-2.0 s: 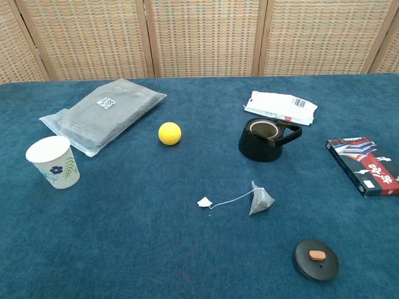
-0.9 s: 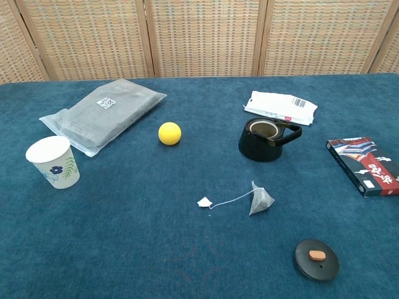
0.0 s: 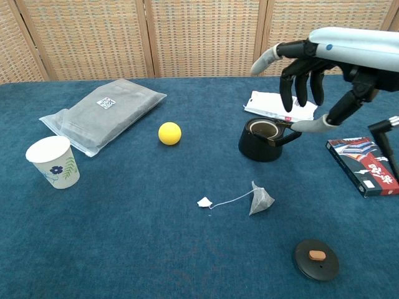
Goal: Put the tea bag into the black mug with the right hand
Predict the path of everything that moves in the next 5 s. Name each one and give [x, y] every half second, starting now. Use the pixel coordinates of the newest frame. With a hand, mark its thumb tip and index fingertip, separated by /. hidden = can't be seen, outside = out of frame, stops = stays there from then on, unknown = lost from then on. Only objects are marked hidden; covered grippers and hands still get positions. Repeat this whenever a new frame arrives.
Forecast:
five-fingered robot hand: [292, 127]/[253, 72] [251, 161]/[223, 133] [238, 187]/[216, 167] [228, 201]/[209, 184] [220, 209]/[204, 193] [213, 210]/[202, 196] [212, 212]/[201, 199] [210, 212]/[201, 201] [209, 211]/[203, 202] [209, 207]/[206, 202] [208, 203]/[206, 201]

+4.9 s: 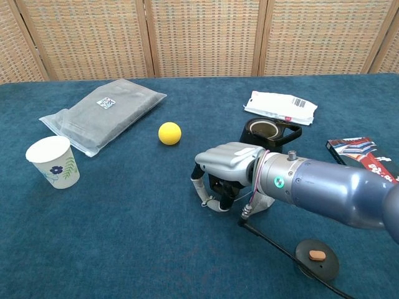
tea bag with string and tag: [261, 200] [261, 200] [261, 200] [261, 200] [236, 145] [257, 135] [276, 110] [270, 112] [268, 123] [267, 128] [266, 128]
five-fingered robot hand: [208, 204]/[206, 201] [209, 202]/[207, 200] [215, 184]/[213, 182] [239, 127]/[236, 125] [256, 83]/[253, 80] [270, 52]/[267, 50] [289, 34]/[286, 32] [296, 41]/[294, 39] [294, 53]/[291, 51] [288, 70]/[285, 68] [274, 101]/[270, 99]

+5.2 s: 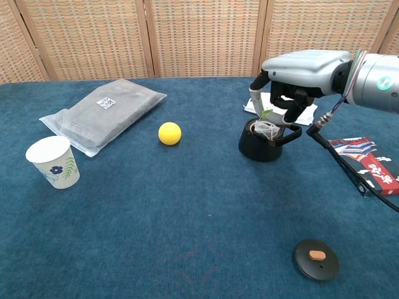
five-fingered robot hand: [267, 116]/[261, 115] [266, 130]/[251, 126] [277, 123]/[254, 108] [286, 121]/[263, 108] [284, 133]/[261, 121] [281, 134]/[263, 129] [275, 124]/[267, 132] [276, 121]/[270, 130] [276, 117]/[269, 126] stops

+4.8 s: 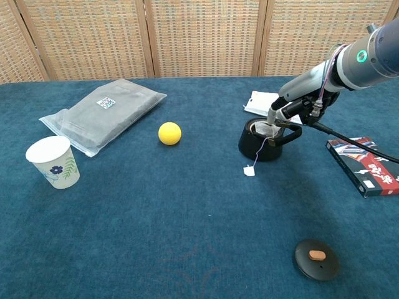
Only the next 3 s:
tea bag with string and tag: [267, 130] [266, 131] [263, 137] stops
five-fingered robot hand: [277, 115]/[271, 123] [279, 123]/[274, 131] [277, 125]/[272, 131] [288, 89]/[279, 97] [319, 47]/[308, 52] [371, 46]/[362, 36] outside

